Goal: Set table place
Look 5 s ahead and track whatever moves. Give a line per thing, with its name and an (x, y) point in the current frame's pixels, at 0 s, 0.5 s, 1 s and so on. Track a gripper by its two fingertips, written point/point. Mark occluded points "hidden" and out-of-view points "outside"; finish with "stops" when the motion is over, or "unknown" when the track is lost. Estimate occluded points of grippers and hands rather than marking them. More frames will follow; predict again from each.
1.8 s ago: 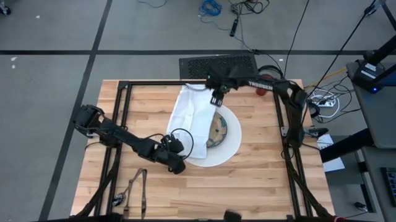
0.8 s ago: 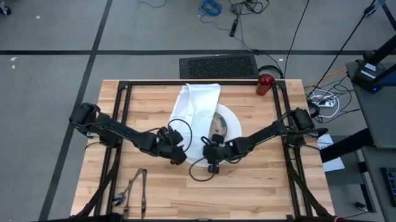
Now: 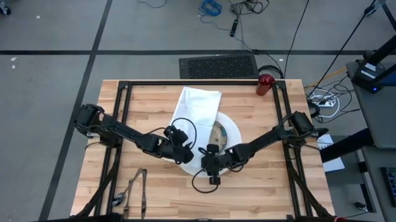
white cloth napkin: (193, 125) (192, 126) (192, 126) (192, 126) (192, 126) (193, 127) (195, 132) (198, 136) (206, 143) (212, 151) (217, 159)
large white plate: (209, 144) (209, 144) (209, 144) (209, 144) (209, 144) (209, 144) (209, 144) (209, 144) (207, 145) (203, 144) (199, 142)
small patterned plate: (207, 138) (207, 138) (207, 138) (207, 138) (207, 138) (207, 138) (207, 138) (207, 138) (207, 139) (203, 139) (198, 138)
robot's left gripper: (188, 136)/(192, 142) (187, 133)/(192, 139) (187, 133)/(192, 139) (187, 132)/(192, 138) (187, 132)/(192, 138) (187, 132)/(192, 138) (185, 130)/(190, 136) (183, 130)/(188, 136) (182, 131)/(187, 137) (182, 131)/(187, 137) (177, 126)/(182, 132)
robot's right gripper: (202, 170)/(202, 165) (206, 171)/(205, 166) (205, 163)/(203, 160) (200, 166)/(199, 164) (205, 167)/(203, 165) (203, 169)/(203, 168) (210, 172)/(210, 172) (212, 168)/(212, 168) (232, 186)/(232, 186) (258, 203)/(258, 203) (251, 205)/(251, 205)

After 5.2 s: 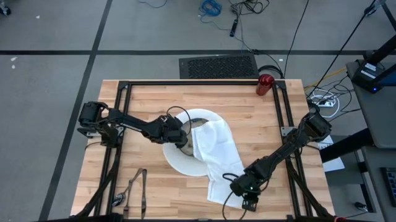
white cloth napkin: (219, 162) (219, 162) (219, 162) (220, 161) (220, 160) (226, 155) (226, 157) (226, 158) (223, 160) (220, 161) (224, 158)
large white plate: (197, 142) (194, 141) (191, 141) (191, 140) (192, 138) (200, 131) (200, 132) (200, 133) (193, 133) (187, 134) (183, 134)
small patterned plate: (196, 138) (194, 137) (192, 136) (191, 135) (191, 135) (200, 128) (199, 129) (198, 130) (191, 130) (184, 130) (181, 130)
robot's left gripper: (175, 125)/(180, 130) (172, 124)/(178, 130) (166, 122)/(172, 128) (159, 130)/(164, 135) (149, 131)/(154, 135) (136, 128)/(142, 133) (168, 132)/(173, 137) (162, 133)/(167, 138) (145, 130)/(151, 135) stops
robot's right gripper: (251, 204)/(251, 202) (235, 158)/(235, 156) (218, 121)/(218, 121) (213, 121)/(213, 121) (221, 119)/(221, 119) (230, 116)/(230, 116) (228, 118)/(228, 118) (235, 119)/(235, 119) (233, 121)/(233, 121) (225, 125)/(225, 125) (237, 131)/(237, 131)

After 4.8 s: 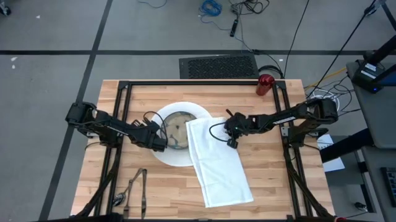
white cloth napkin: (218, 162) (233, 154) (233, 153) (233, 153) (233, 153) (233, 153) (231, 153) (227, 152) (224, 151) (221, 149) (219, 147)
robot's left gripper: (145, 130)/(151, 135) (145, 130)/(150, 135) (149, 131)/(154, 136) (167, 132)/(171, 138) (174, 134)/(178, 140) (175, 135)/(180, 141) (176, 135)/(181, 141) (178, 136)/(183, 142) (181, 138)/(186, 144) stops
robot's right gripper: (227, 133)/(227, 133) (253, 127)/(253, 127) (232, 126)/(232, 126) (221, 147)/(221, 141) (218, 145)/(219, 140) (217, 143)/(217, 141) (215, 142)/(215, 142) (212, 139)/(212, 139) (208, 135)/(208, 135) (206, 136)/(206, 136) (205, 127)/(205, 127)

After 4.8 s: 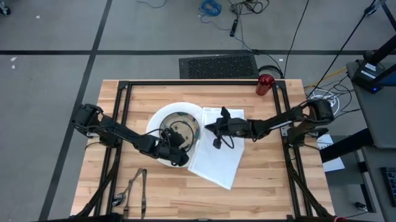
robot's right gripper: (205, 127)/(205, 127) (203, 130)/(203, 130) (201, 133)/(201, 131) (203, 115)/(205, 110) (205, 116)/(207, 112) (206, 113)/(206, 113) (203, 108)/(203, 108) (206, 106)/(206, 105) (204, 111)/(206, 107) stops

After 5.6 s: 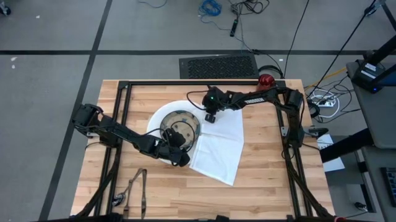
white cloth napkin: (220, 143) (220, 143) (220, 143) (219, 142) (217, 138) (219, 135) (220, 131) (221, 128) (237, 133) stops
robot's right gripper: (205, 109)/(205, 107) (204, 108)/(204, 106) (204, 109)/(205, 107) (204, 108)/(204, 108) (198, 101)/(198, 101) (210, 95)/(210, 95) (220, 89)/(221, 88) (227, 132)/(228, 128) (261, 156)/(262, 152) (242, 170)/(243, 167) (236, 178)/(236, 175)

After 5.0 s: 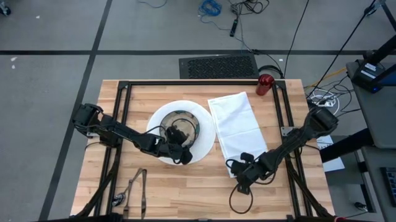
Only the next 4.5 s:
robot's left gripper: (189, 137)/(193, 144) (189, 137)/(193, 143) (189, 137)/(193, 143) (189, 137)/(193, 143) (189, 137)/(193, 143) (189, 137)/(193, 143) (189, 138)/(193, 144) (195, 144)/(198, 151) (218, 152)/(221, 159) (221, 148)/(224, 155)
robot's right gripper: (236, 178)/(236, 175) (234, 177)/(234, 175) (235, 175)/(235, 175) (229, 172)/(229, 172) (222, 174)/(222, 174) (222, 178)/(222, 178) (223, 179)/(223, 175) (248, 168)/(248, 166) (260, 177)/(260, 177) (266, 181)/(266, 181)

